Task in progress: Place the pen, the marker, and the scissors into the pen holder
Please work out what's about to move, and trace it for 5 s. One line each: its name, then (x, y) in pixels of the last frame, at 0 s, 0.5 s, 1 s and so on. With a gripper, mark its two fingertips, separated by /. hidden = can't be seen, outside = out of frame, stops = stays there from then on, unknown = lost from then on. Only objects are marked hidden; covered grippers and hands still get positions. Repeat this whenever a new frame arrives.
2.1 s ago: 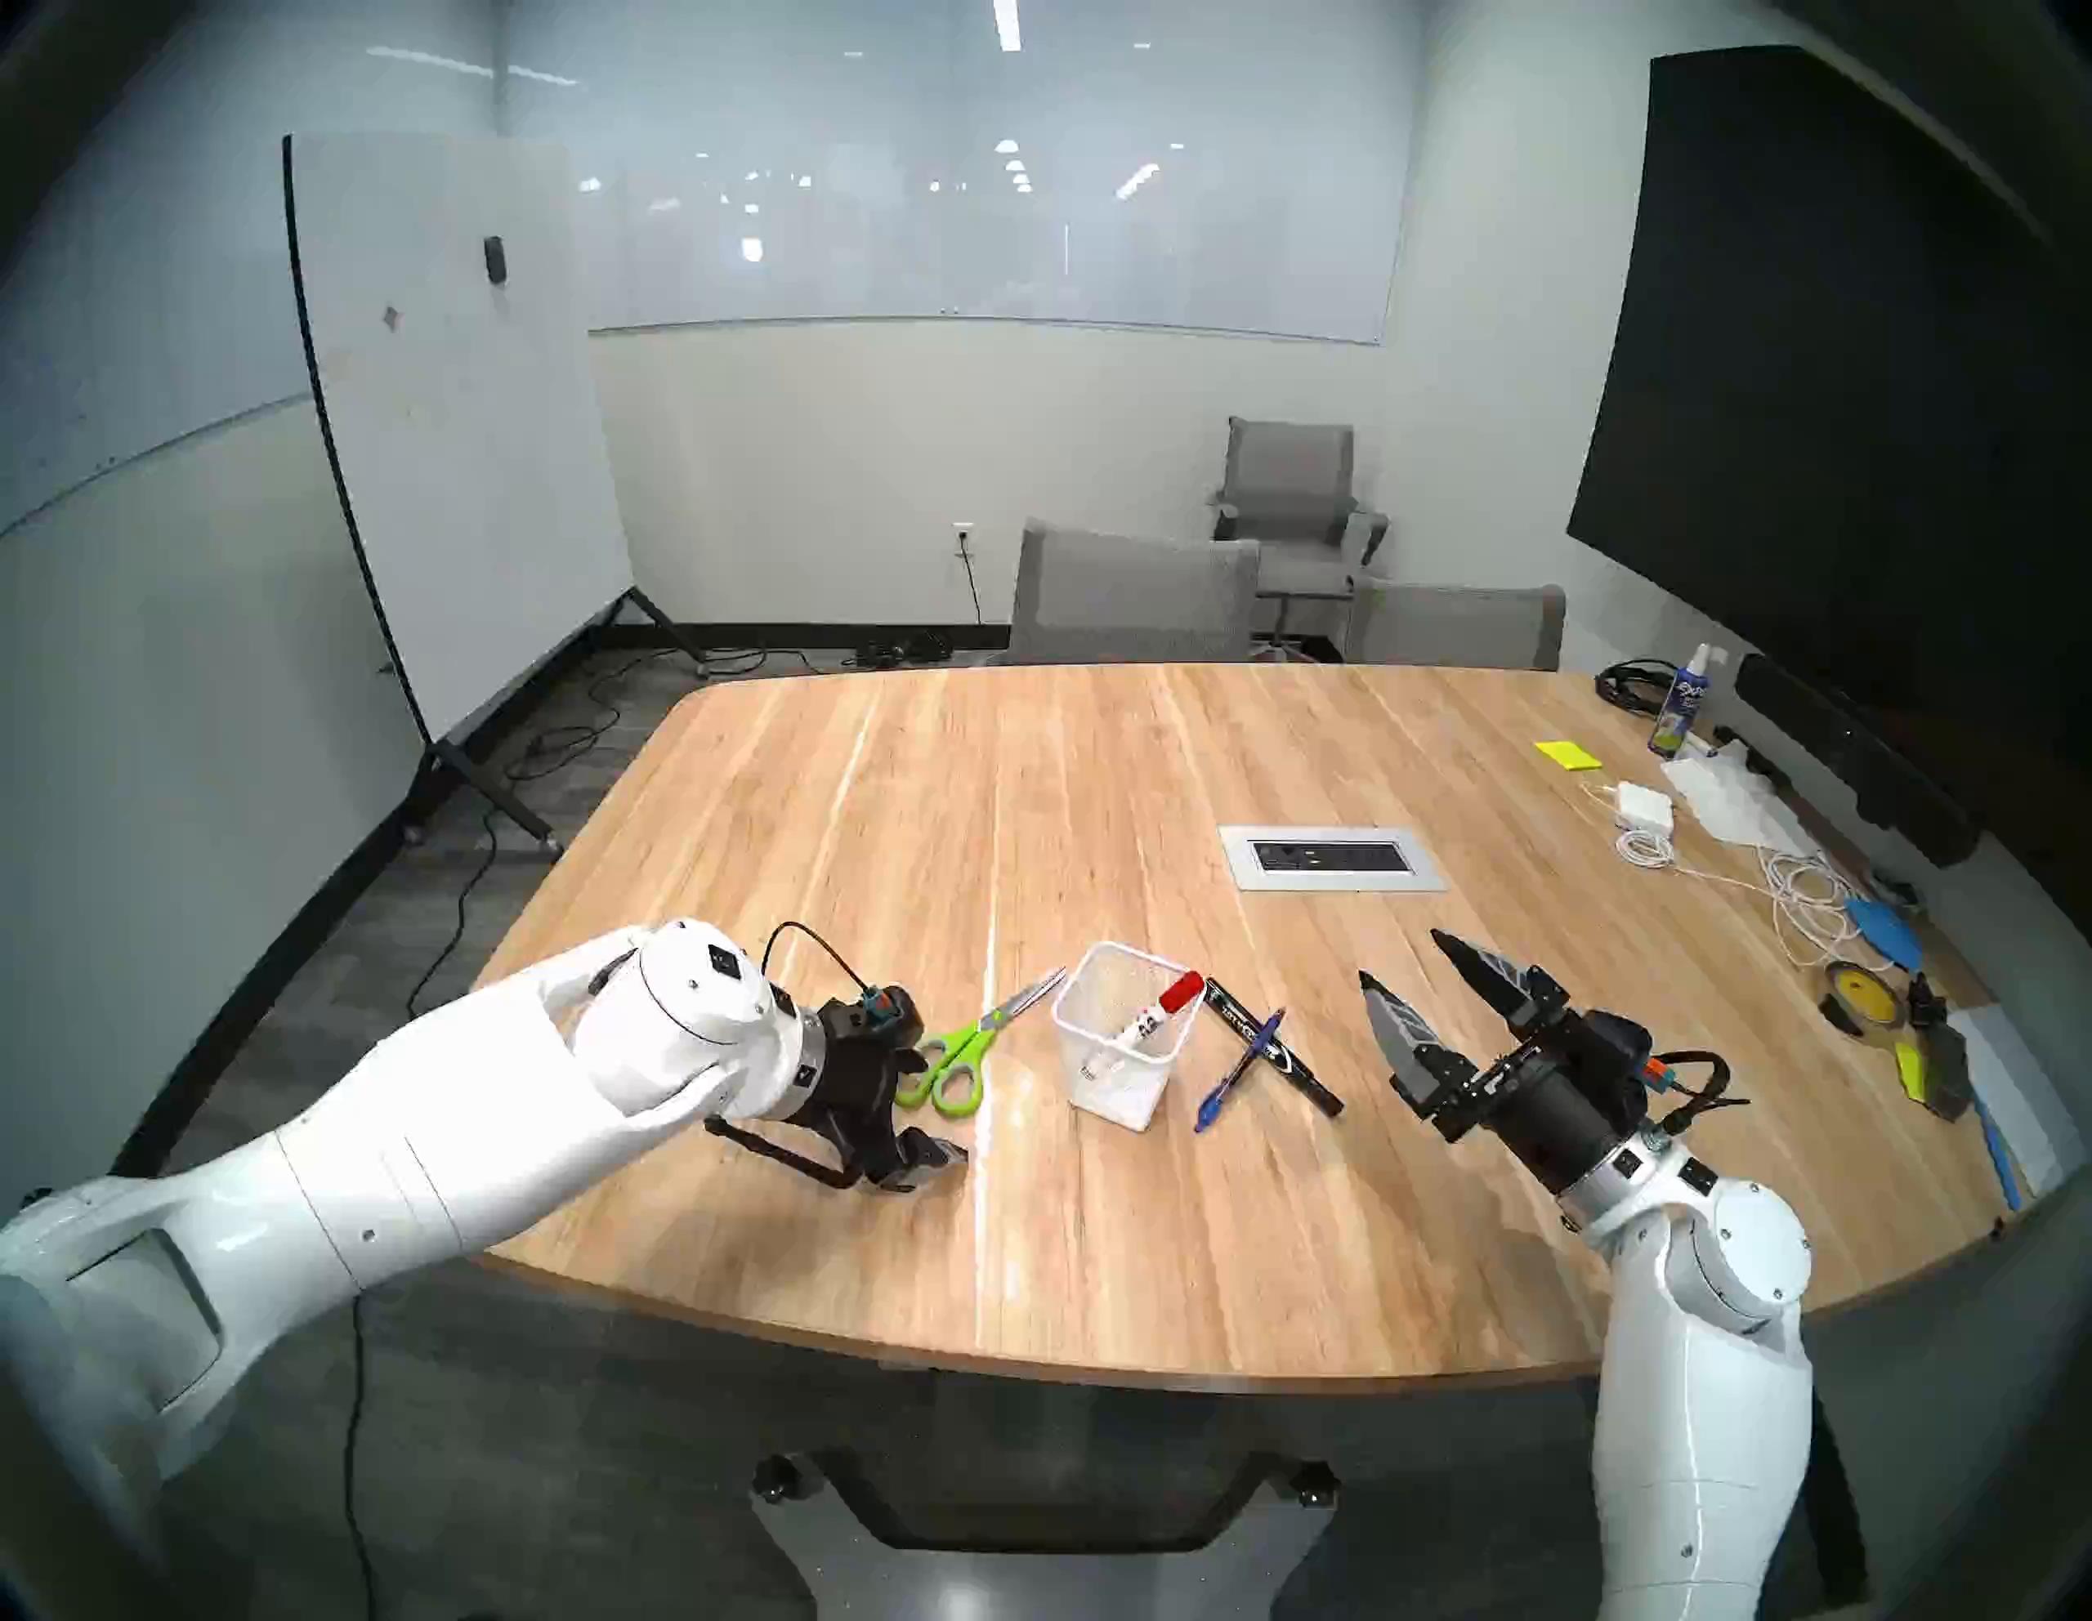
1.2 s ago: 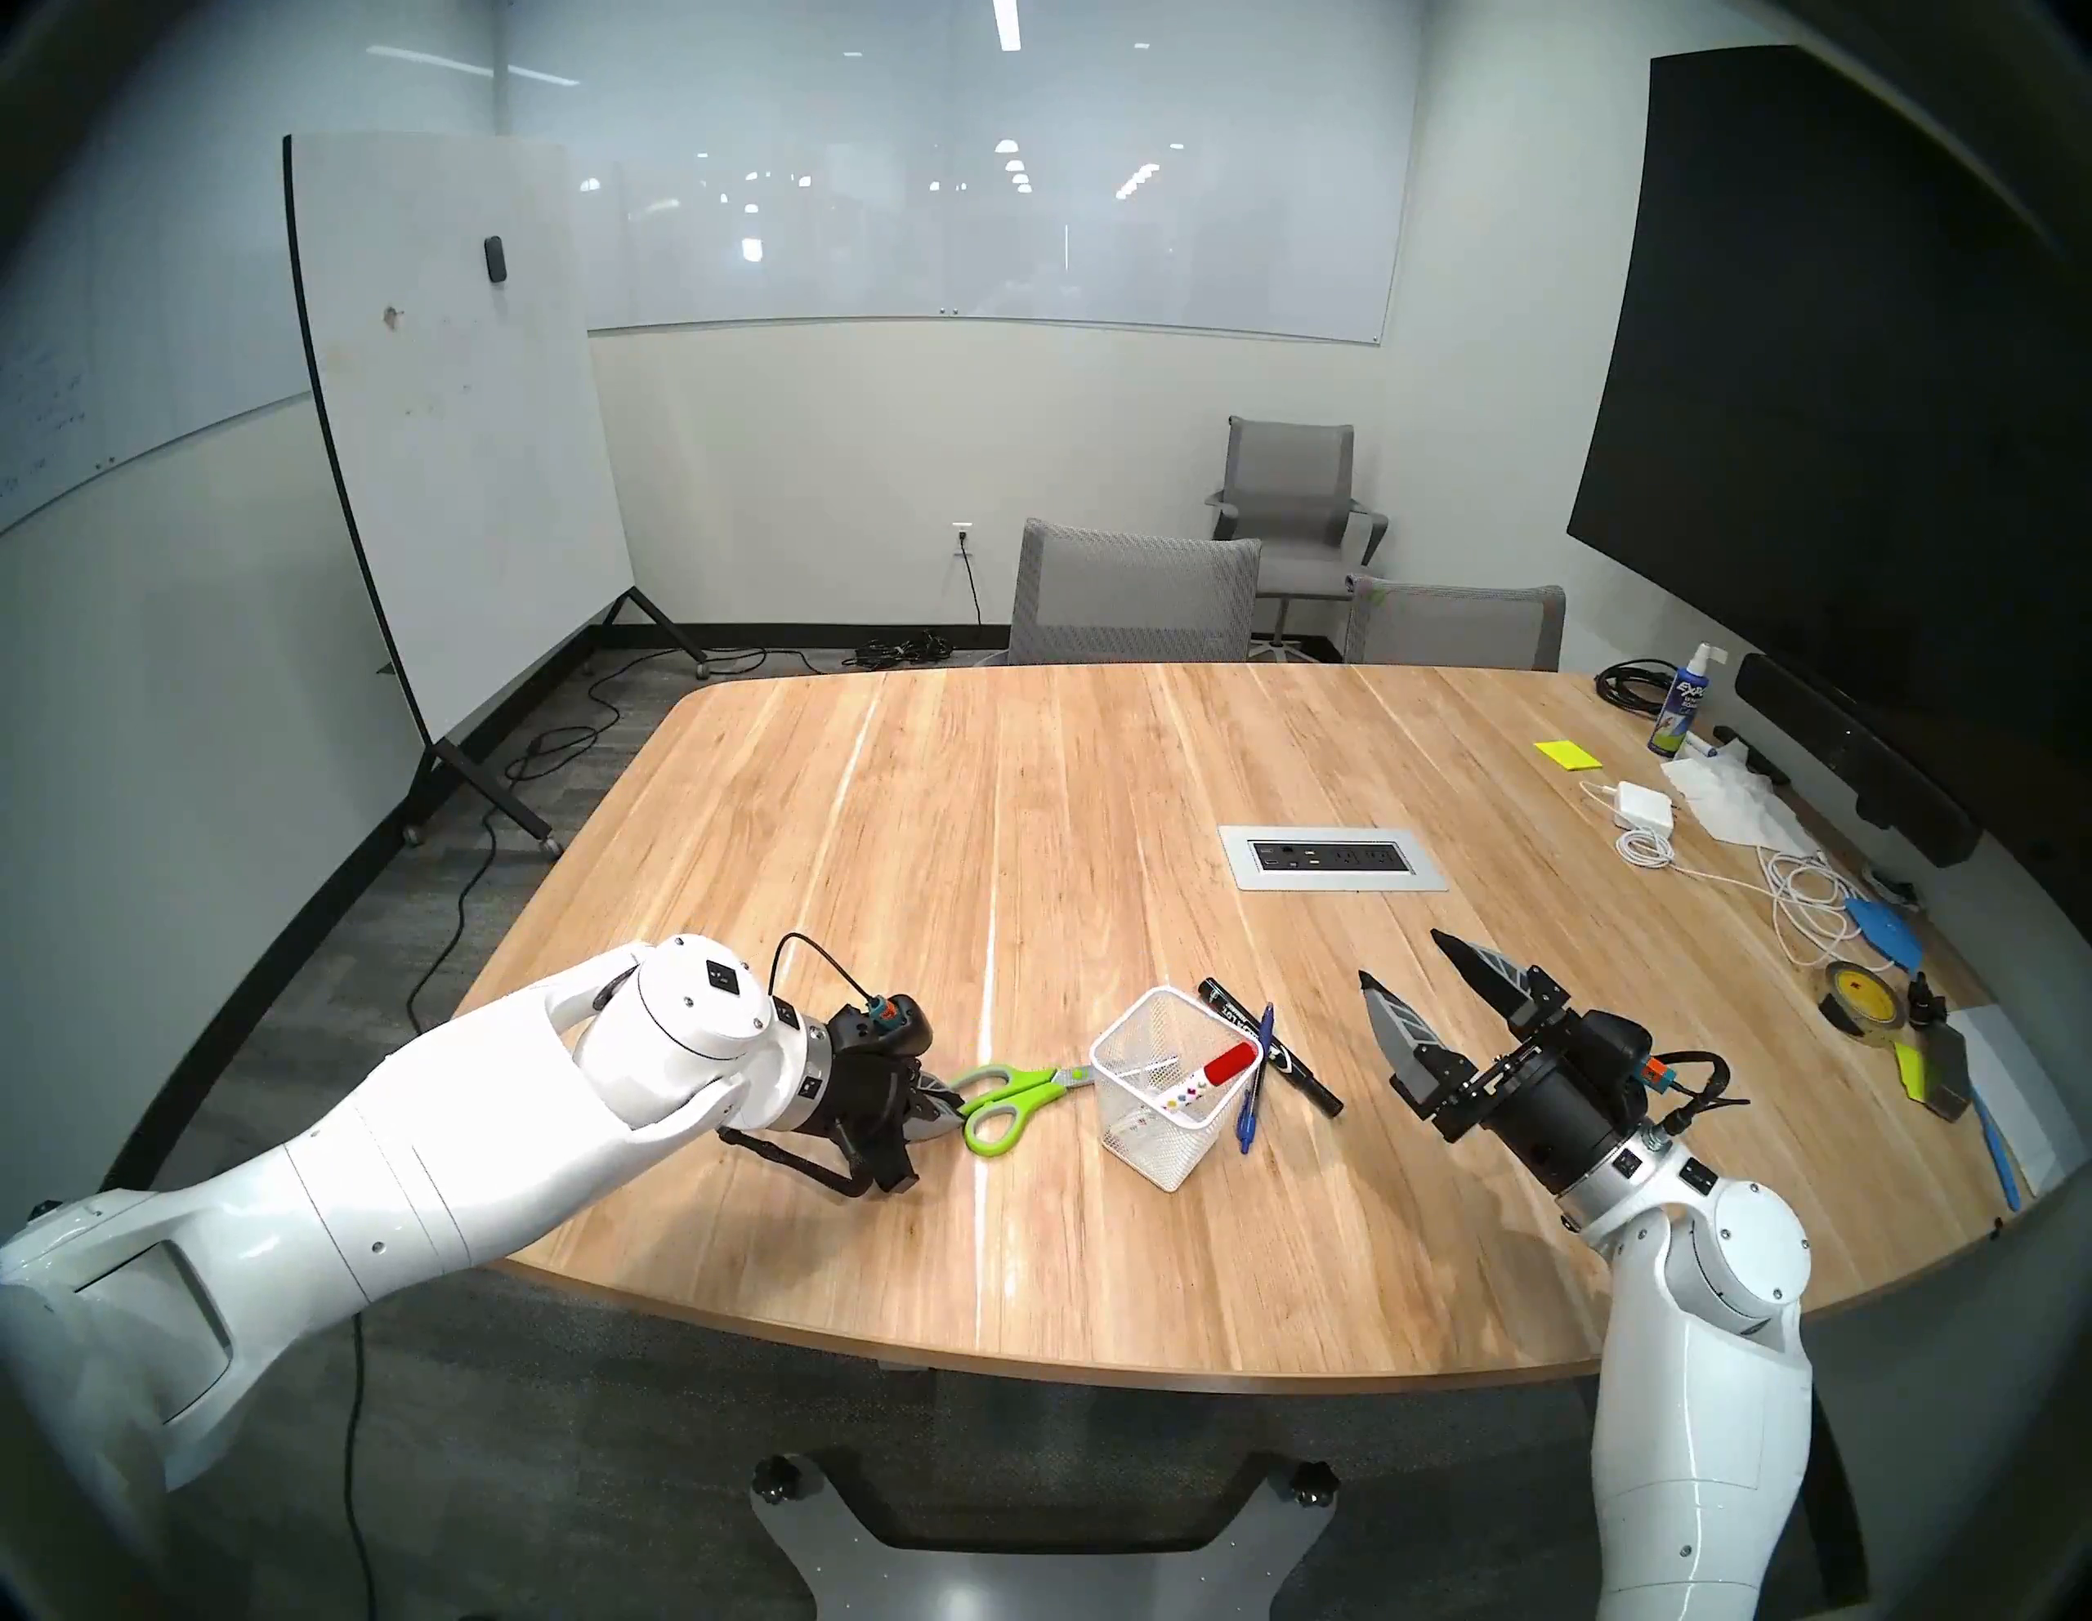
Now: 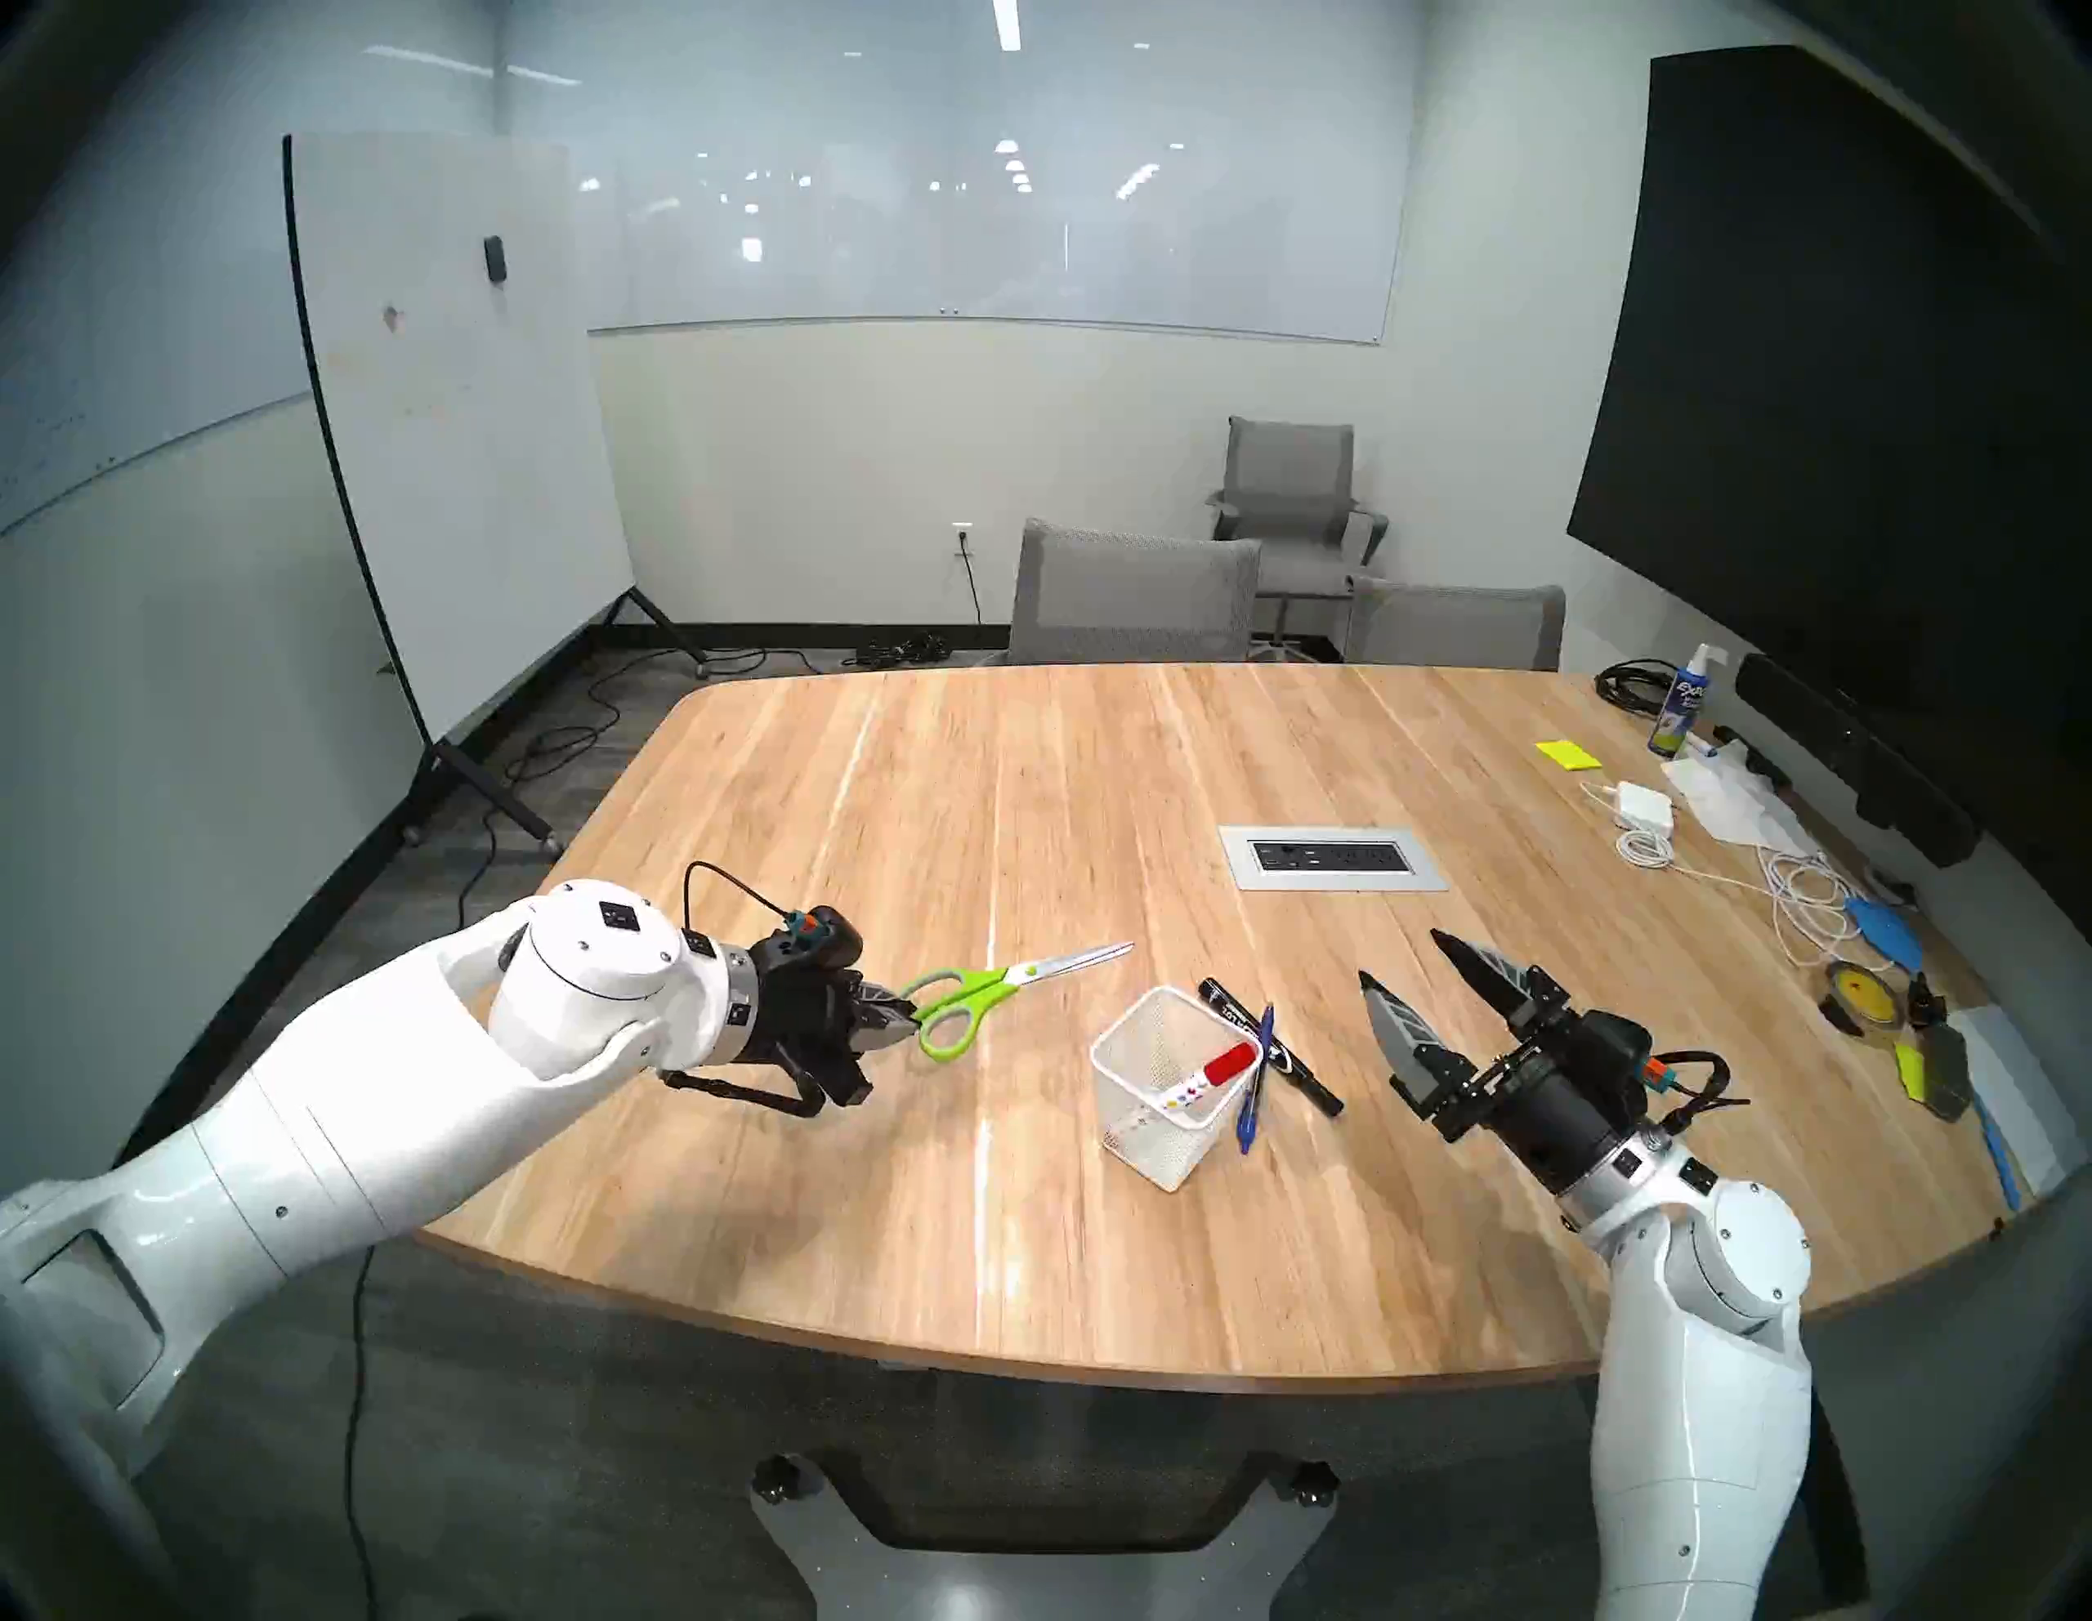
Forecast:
green-handled scissors: (997, 987) (989, 933) (994, 907) (1001, 896) (1010, 901) (1041, 923) (1073, 944) (1088, 957) (1079, 955) (1072, 960) (1074, 985)
robot's left gripper: (916, 1007)/(919, 1013) (892, 960)/(896, 966) (904, 901)/(908, 908) (892, 900)/(894, 908) (893, 876)/(894, 885) (951, 894)/(951, 903) (986, 894)/(985, 903) (1014, 903)/(1012, 912) (1004, 891)/(1002, 900) (1002, 897)/(999, 905) (1012, 913)/(1008, 921)

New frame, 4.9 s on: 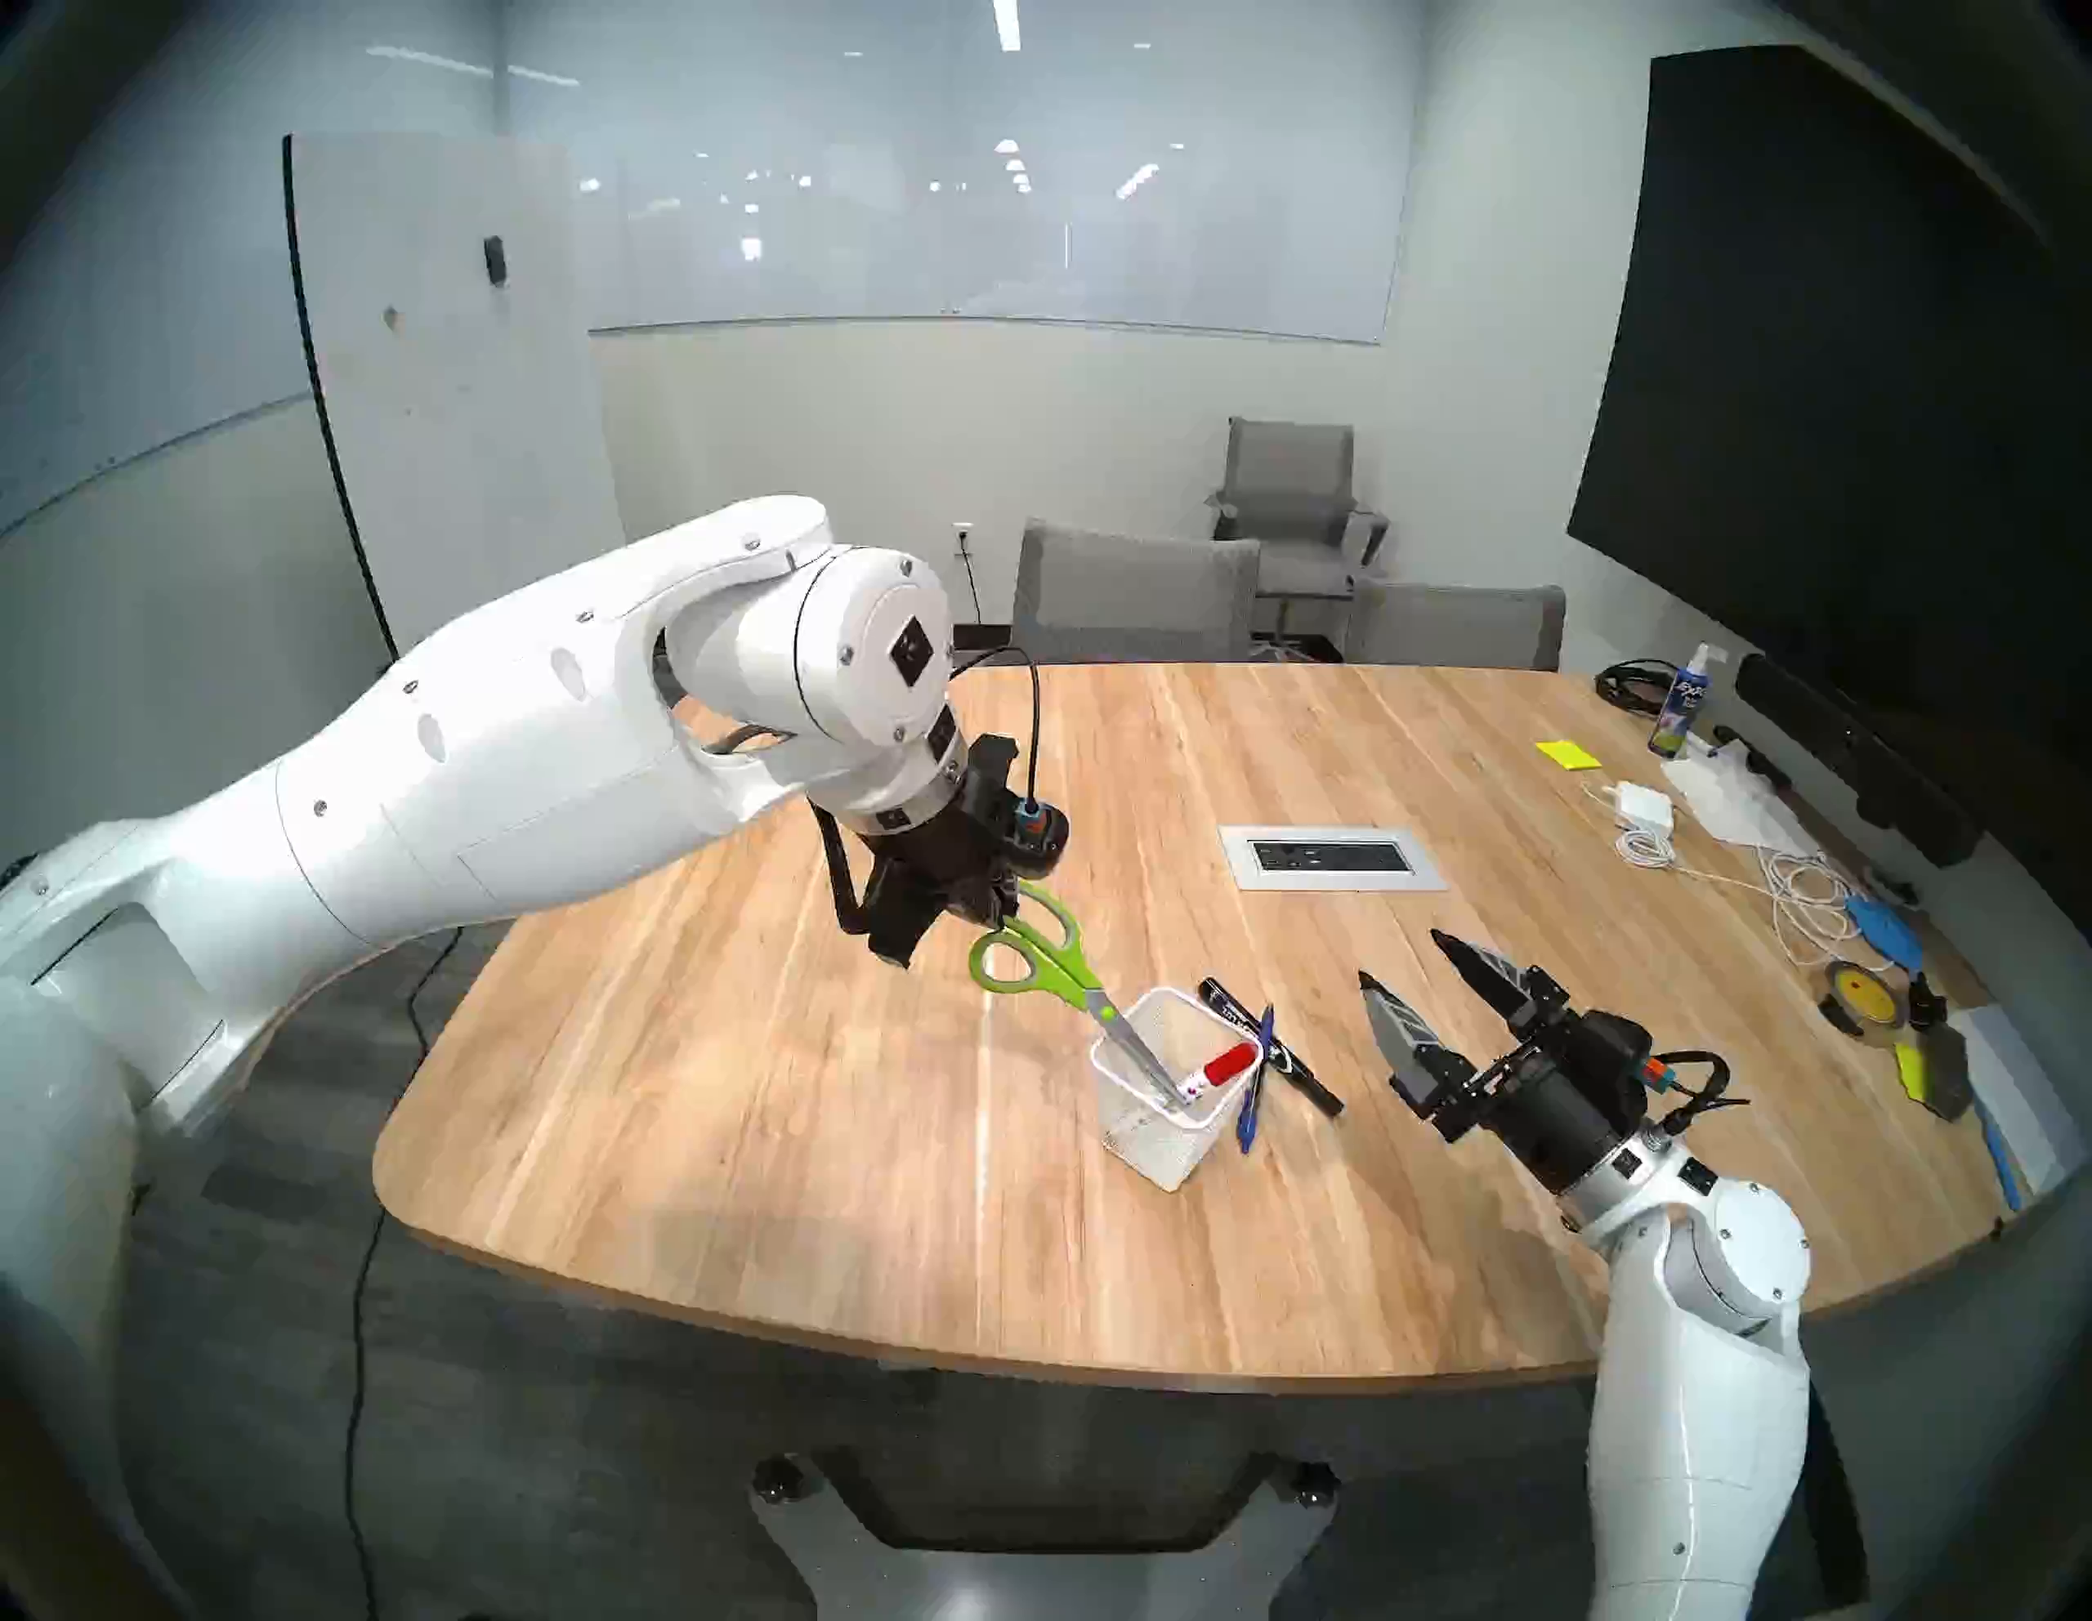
green-handled scissors: (1072, 984) (1082, 990) (1100, 1002) (1118, 1013) (1141, 1029) (1131, 1029) (1151, 1046) (1162, 1062) stops
white mesh pen holder: (1170, 1085) (1170, 1085) (1172, 1087) (1173, 1088) (1190, 1114) (1183, 1114) (1190, 1114) (1213, 1124) stops
white marker with red cap: (1187, 1092) (1187, 1092) (1188, 1092) (1190, 1092) (1209, 1114) (1203, 1111) (1213, 1108) (1227, 1110) stops
robot's left gripper: (1009, 914)/(1005, 922) (1027, 913)/(1022, 922) (1055, 915)/(1050, 922) (1079, 929)/(1072, 936) (1102, 940)/(1096, 947) (1108, 944)/(1102, 950) (1133, 966)/(1126, 972) (1199, 900)/(1130, 994) (1151, 762)/(1114, 874) (1091, 645)/(1097, 770) (878, 713)/(911, 814)

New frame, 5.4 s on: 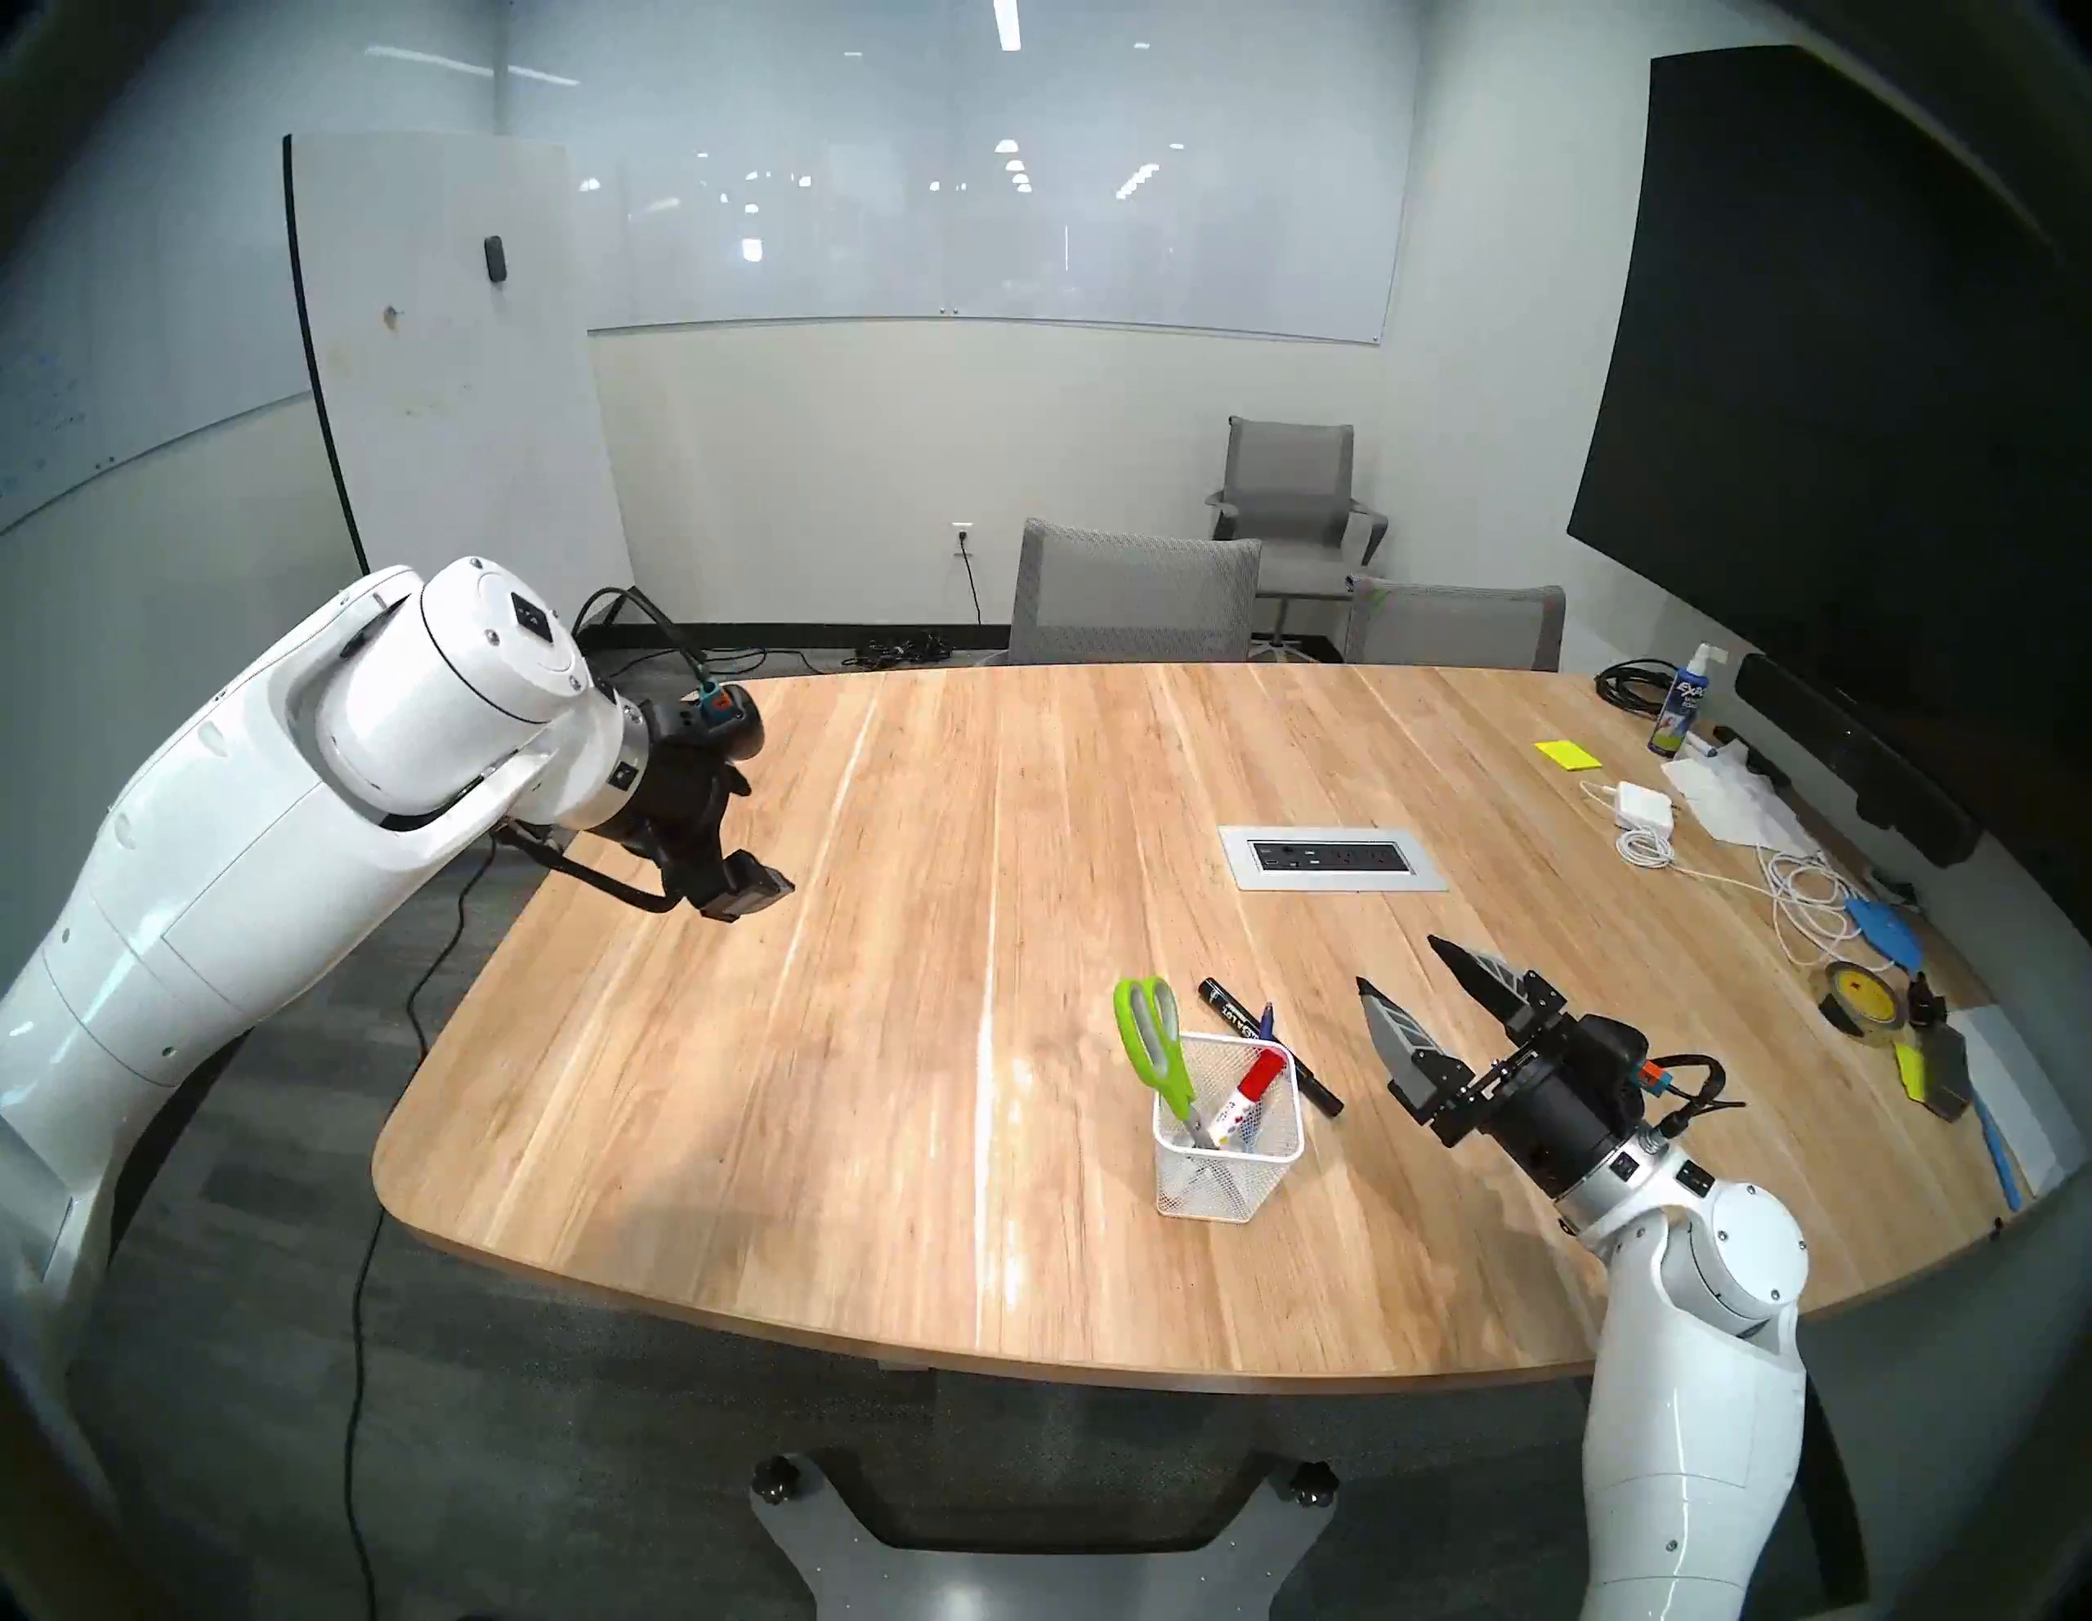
robot's left gripper: (738, 803)/(780, 890) (676, 900)/(721, 979) (682, 943)/(728, 1020) (694, 951)/(742, 1028) (703, 943)/(755, 1017) (714, 924)/(772, 993) (711, 894)/(777, 953) (681, 852)/(759, 898) (609, 824)/(699, 847) (529, 838)/(629, 845) (514, 845)/(617, 852)

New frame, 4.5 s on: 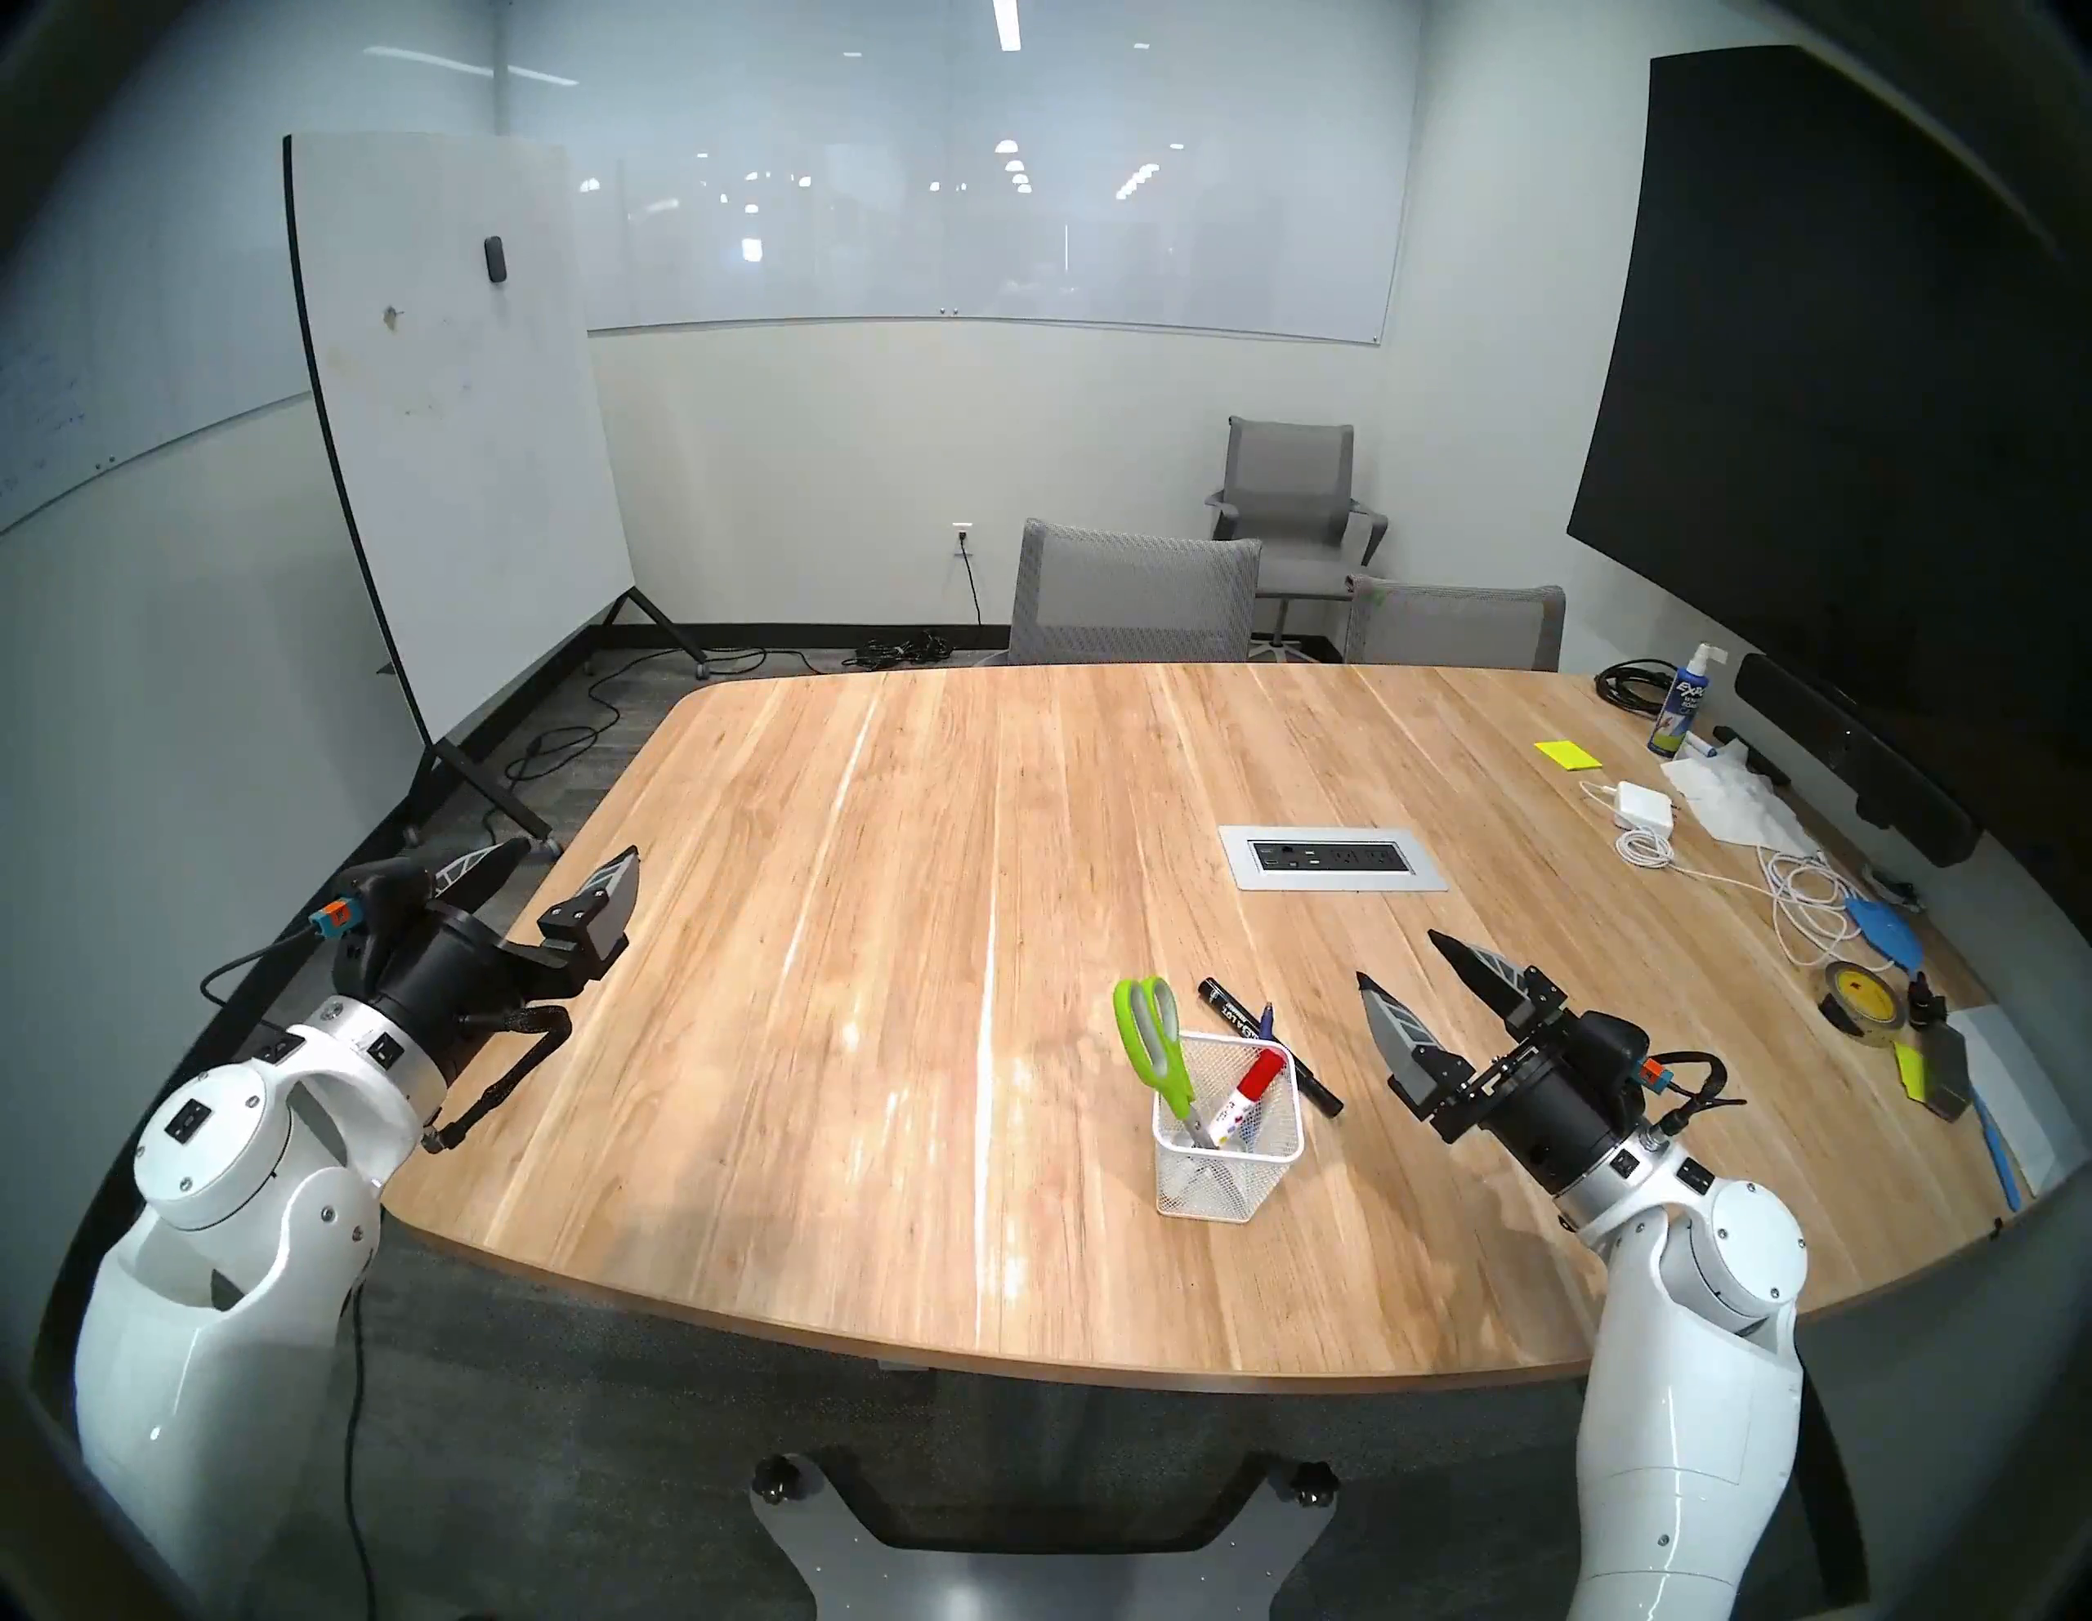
robot's right gripper: (1429, 940)/(1361, 980) (1429, 940)/(1361, 979) (1429, 942)/(1361, 980) (1435, 938)/(1366, 976) (1443, 940)/(1375, 981) (1435, 947)/(1372, 996) (1454, 950)/(1396, 996) (1432, 960)/(1377, 1011) (1408, 984)/(1356, 1042) (1416, 1003)/(1367, 1063) (1394, 1021)/(1346, 1080)

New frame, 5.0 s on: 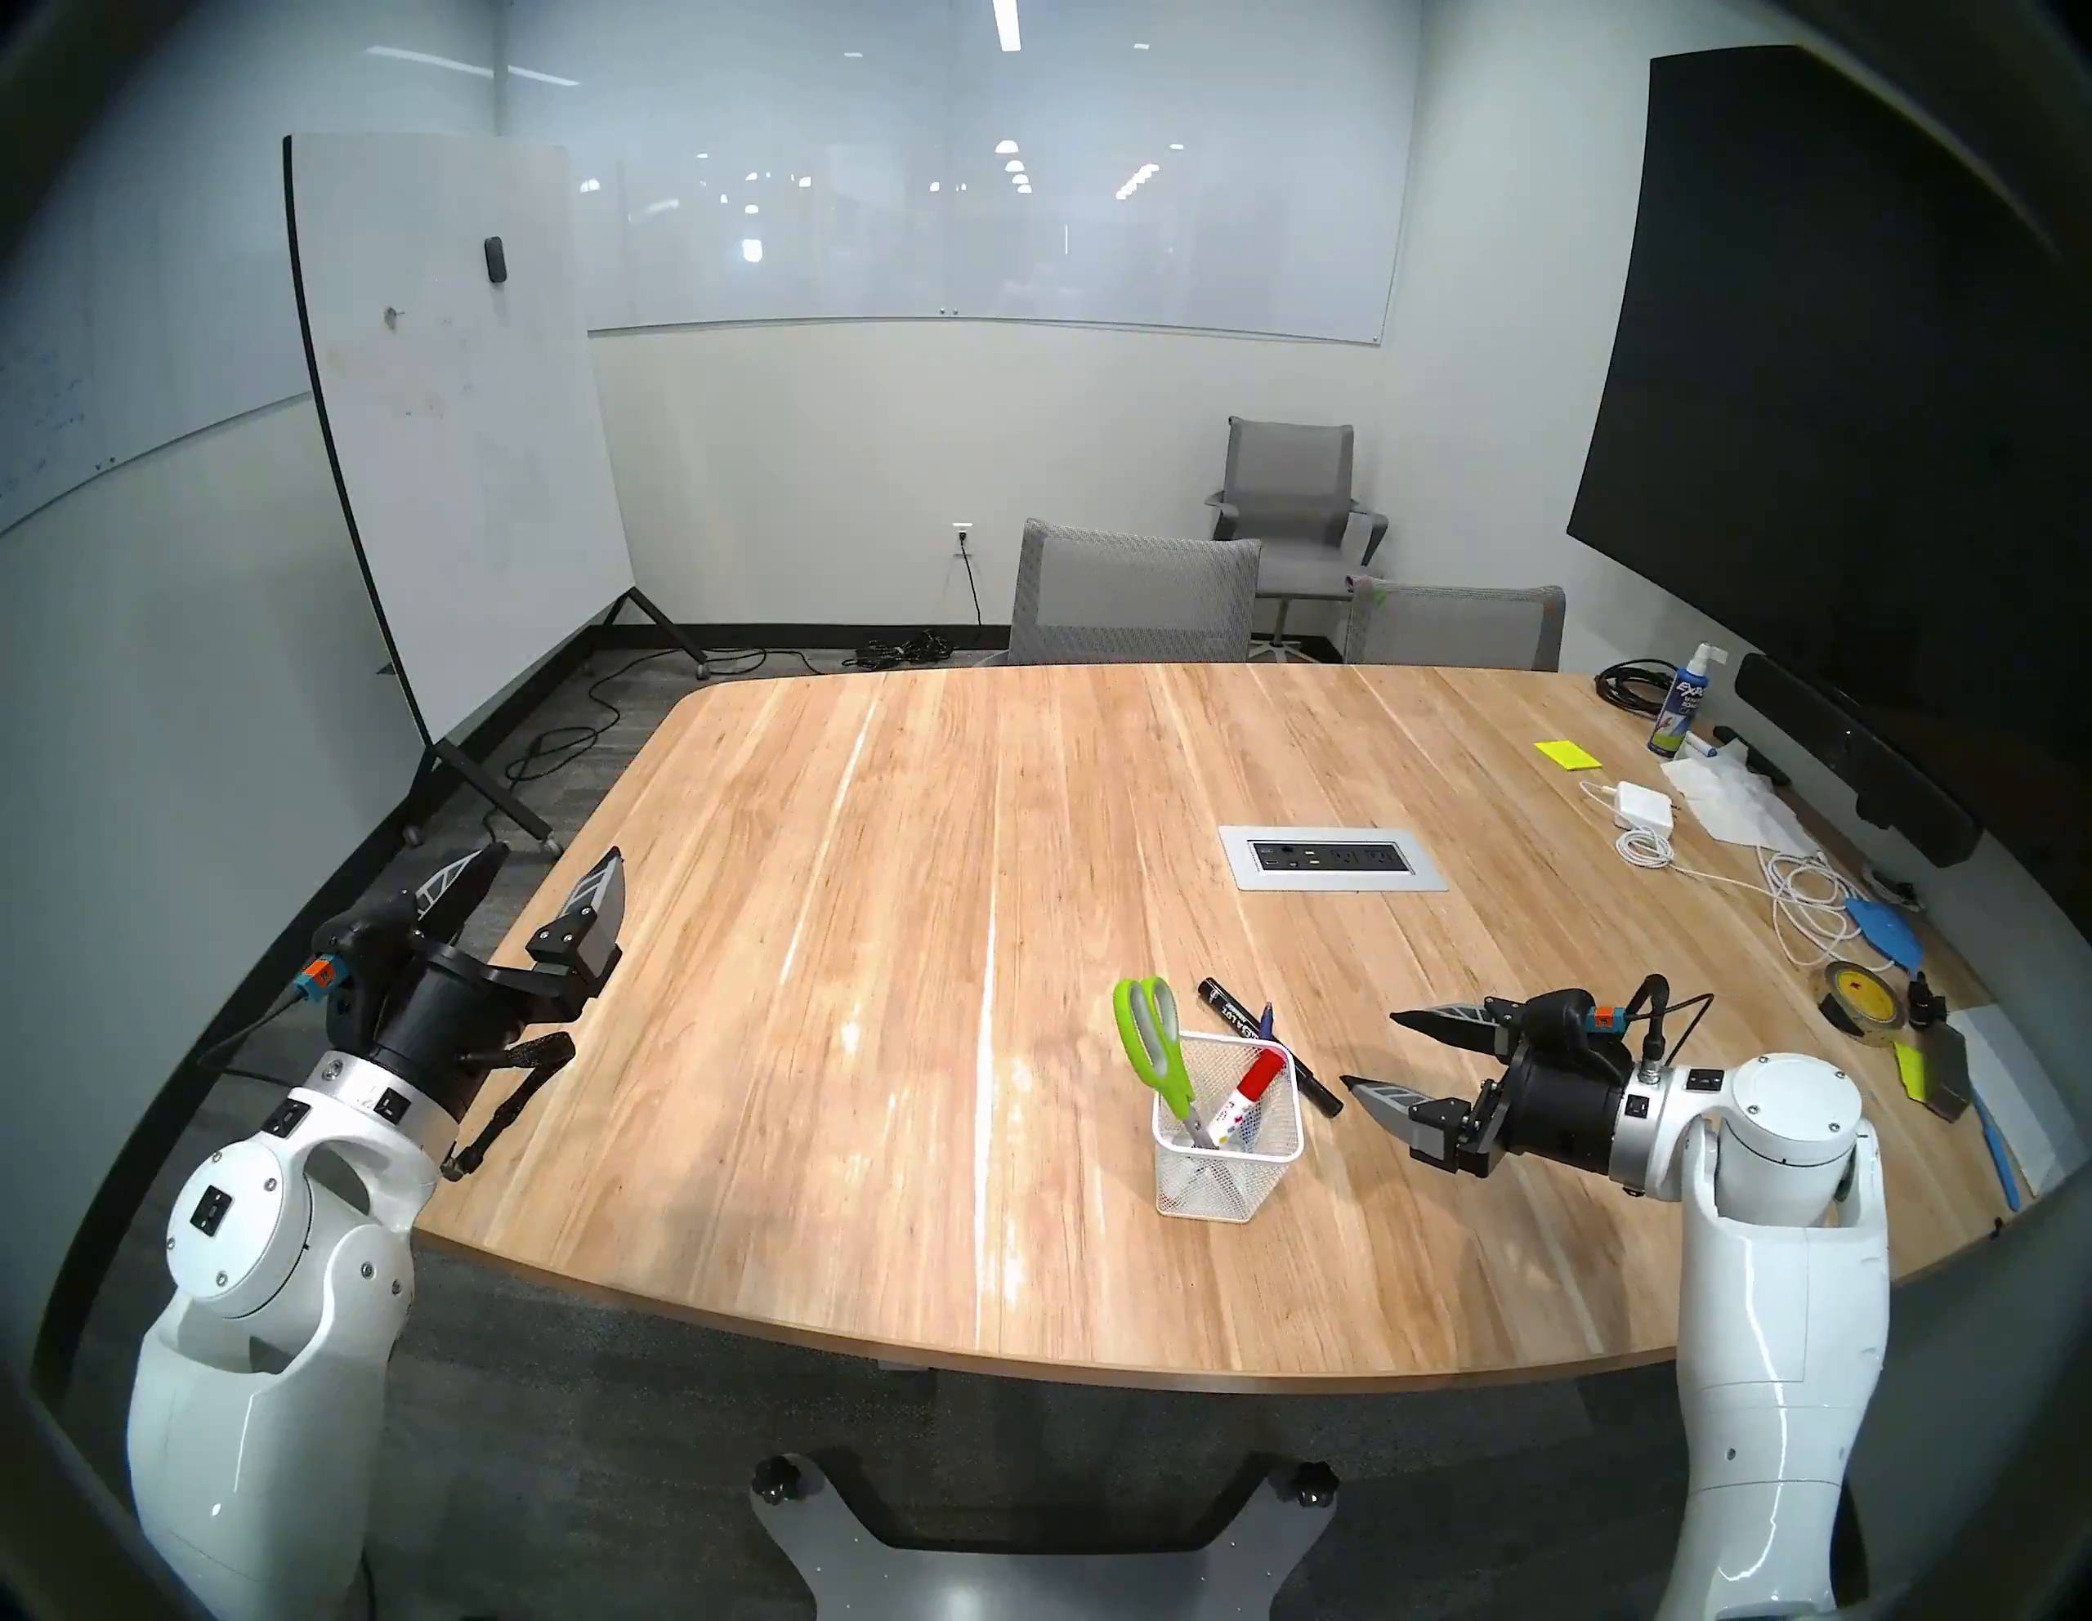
robot's right gripper: (1394, 1021)/(1346, 1080) (1376, 1027)/(1327, 1082) (1363, 1022)/(1314, 1076) (1345, 1038)/(1296, 1096) (1334, 1065)/(1286, 1120) (1329, 1064)/(1282, 1119) (1327, 1059)/(1280, 1111) (1326, 1053)/(1278, 1106) (1322, 1054)/(1274, 1108) (1318, 1057)/(1270, 1112) (1306, 1065)/(1279, 1097)

